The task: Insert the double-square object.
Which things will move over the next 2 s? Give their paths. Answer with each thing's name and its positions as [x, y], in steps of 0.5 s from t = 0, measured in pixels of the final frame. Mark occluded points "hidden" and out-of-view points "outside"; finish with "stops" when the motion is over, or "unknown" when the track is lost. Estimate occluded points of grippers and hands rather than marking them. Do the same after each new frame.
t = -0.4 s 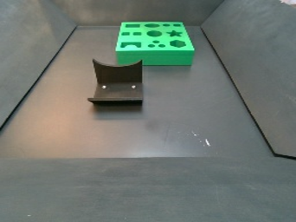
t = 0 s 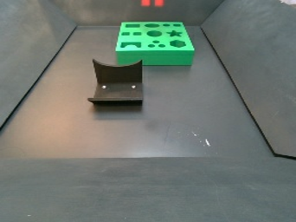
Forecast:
red double-square peg: [152, 2] [143, 7] [136, 10] [133, 13] [130, 15]

